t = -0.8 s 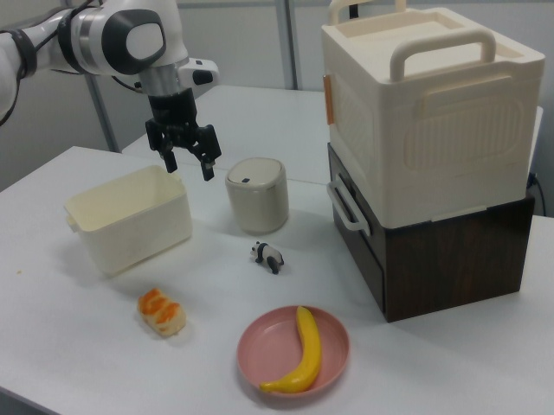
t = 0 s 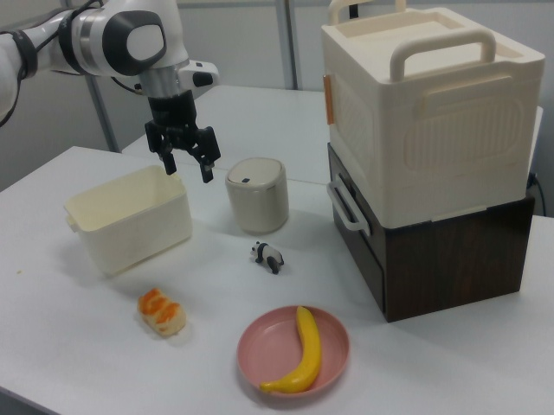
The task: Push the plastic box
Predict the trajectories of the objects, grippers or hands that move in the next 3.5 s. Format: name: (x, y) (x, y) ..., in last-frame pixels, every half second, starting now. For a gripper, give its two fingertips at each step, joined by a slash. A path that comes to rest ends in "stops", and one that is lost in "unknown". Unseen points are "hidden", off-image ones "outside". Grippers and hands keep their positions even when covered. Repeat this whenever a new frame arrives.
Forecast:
cream plastic box: (132, 219) (132, 219) (132, 219) (130, 217) (127, 212) (124, 208) stops
gripper: (208, 181)/(175, 174) (206, 182)/(171, 176) (176, 195)/(133, 201) (176, 211)/(137, 223) (161, 214)/(123, 227) (147, 214)/(109, 227) (158, 202)/(123, 218) (186, 194)/(149, 201)

